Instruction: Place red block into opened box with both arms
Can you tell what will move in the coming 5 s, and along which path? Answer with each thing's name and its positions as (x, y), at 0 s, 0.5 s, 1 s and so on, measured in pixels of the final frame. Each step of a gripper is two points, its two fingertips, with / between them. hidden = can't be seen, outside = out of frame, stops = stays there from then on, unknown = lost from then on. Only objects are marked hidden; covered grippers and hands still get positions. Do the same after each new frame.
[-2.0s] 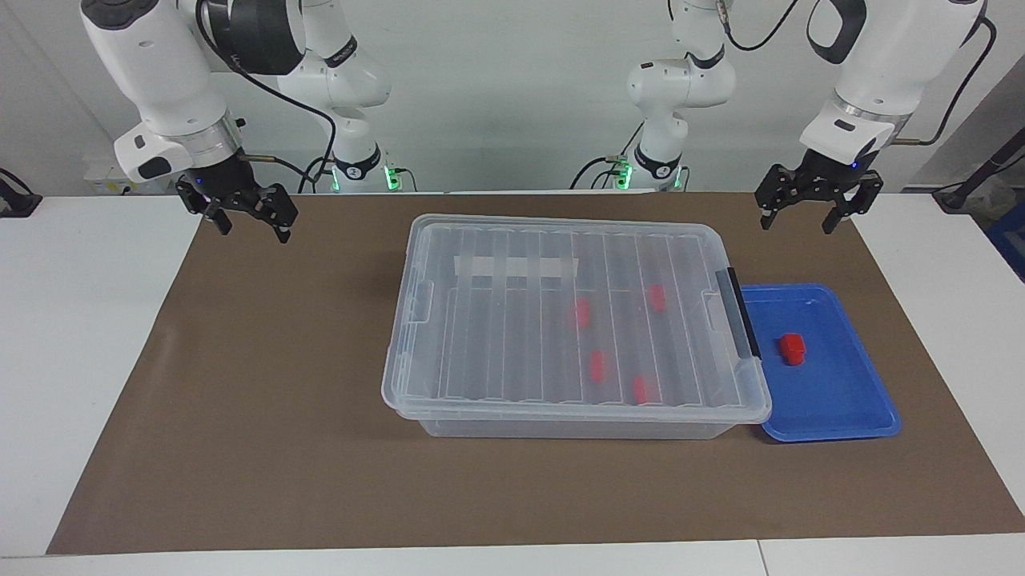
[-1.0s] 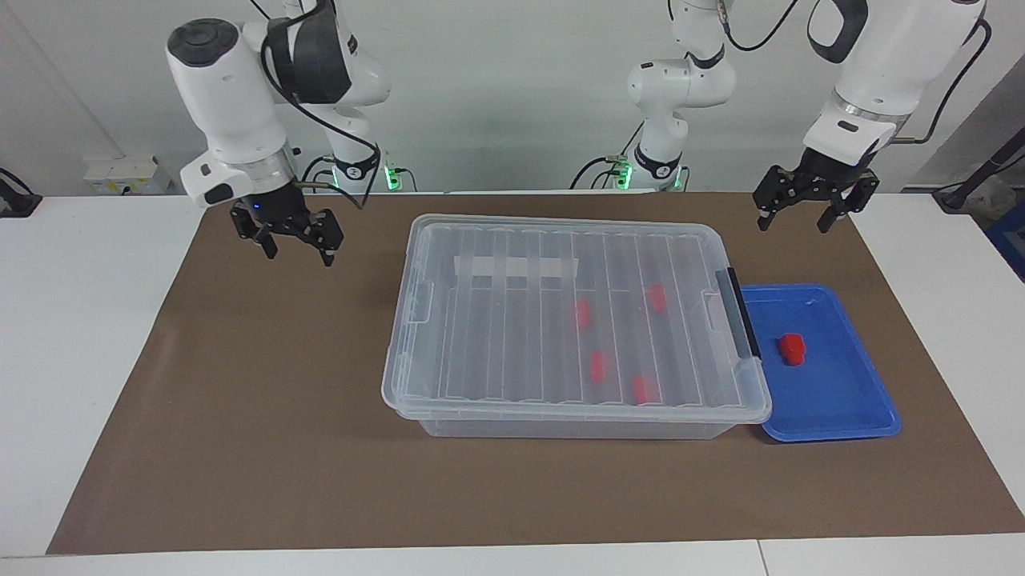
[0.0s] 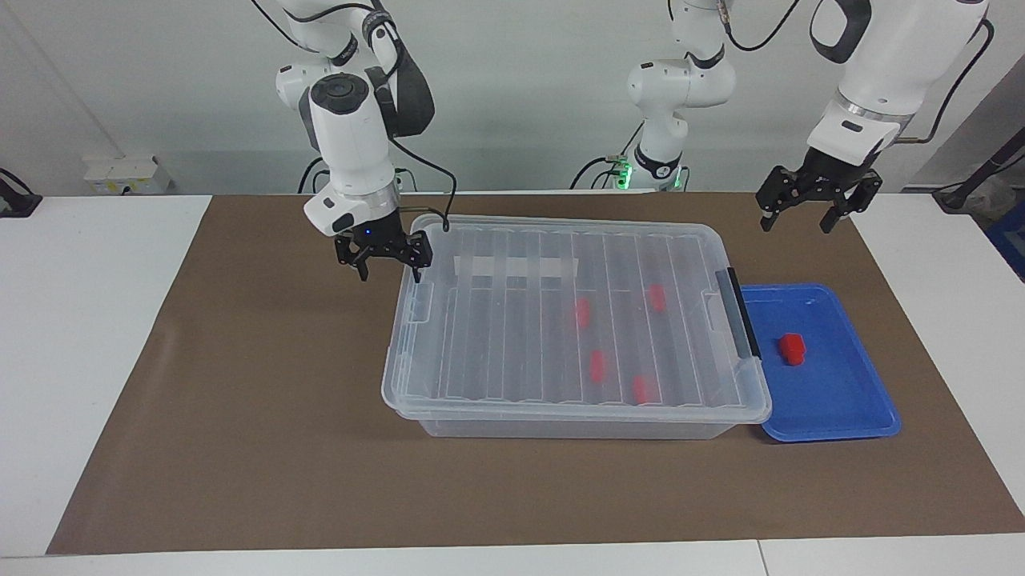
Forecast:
clear plastic box lid: (572, 317) (569, 317) (533, 315) (490, 314) (460, 313) (444, 312) (435, 312) stops
red block: (791, 347) (791, 347) (791, 347) (791, 347) (791, 347) (791, 347) (790, 348) (800, 338) (788, 304) (718, 297) (680, 334)
robot's left gripper: (770, 226)/(825, 227) (771, 227)/(826, 227) (794, 271)/(845, 269) (786, 331)/(832, 330) (775, 331)/(818, 329) (774, 341)/(812, 339) (782, 343)/(800, 343) (789, 335)/(805, 335) (797, 280)/(815, 279) (703, 289)/(721, 287) (671, 329)/(687, 327)
robot's right gripper: (367, 278)/(415, 280) (362, 276)/(410, 279) (333, 270)/(381, 273) (290, 275)/(340, 271) (252, 278)/(302, 271) (244, 277)/(295, 271) (238, 277)/(289, 271) (233, 277)/(285, 271) (220, 267)/(275, 266) (231, 237)/(289, 242) (219, 220)/(278, 228)

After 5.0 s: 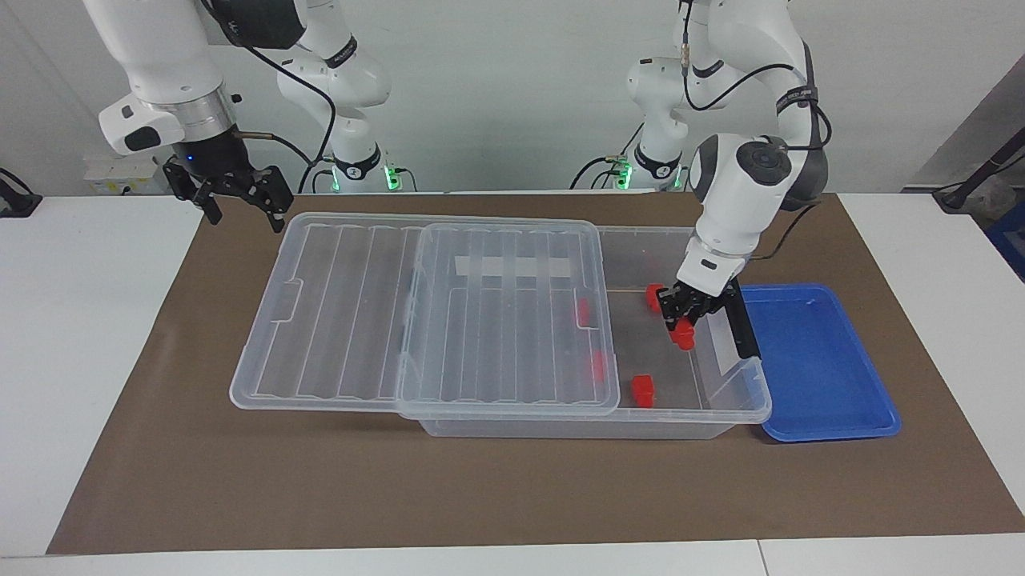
clear plastic box lid: (434, 312) (434, 312) (434, 312) (434, 312) (434, 312) (434, 312) (434, 312) (445, 313) (478, 312) (530, 313) (557, 315)
red block: (682, 333) (649, 344) (646, 356) stops
robot's left gripper: (673, 327)/(689, 325) (640, 341)/(656, 339) (638, 357)/(653, 355) (633, 354)/(663, 350) (665, 296)/(705, 288) (799, 250)/(856, 249) (810, 247)/(868, 249) (807, 239)/(866, 241) (772, 233)/(829, 236) stops
robot's right gripper: (219, 220)/(278, 228) (225, 225)/(282, 233) (232, 218)/(288, 226) (233, 217)/(289, 226) (231, 234)/(282, 239) (231, 266)/(236, 266) (241, 284)/(241, 284) (263, 289)/(263, 289) (308, 288)/(309, 288) (360, 282)/(360, 282) (389, 281)/(390, 281)

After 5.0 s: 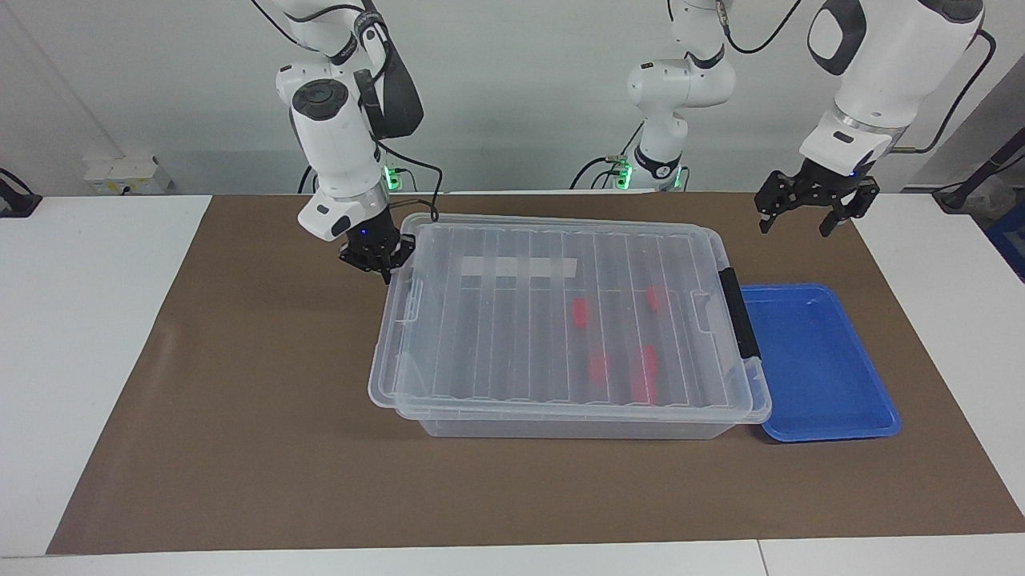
robot's right gripper: (390, 281)/(390, 281) (392, 282)/(393, 282) (396, 283)/(397, 283) (398, 283)/(398, 283) (341, 269)/(341, 269) (286, 251)/(287, 251) (267, 242)/(277, 243) (244, 233)/(297, 239) (240, 231)/(298, 237) (226, 223)/(284, 231) (211, 210)/(270, 218)

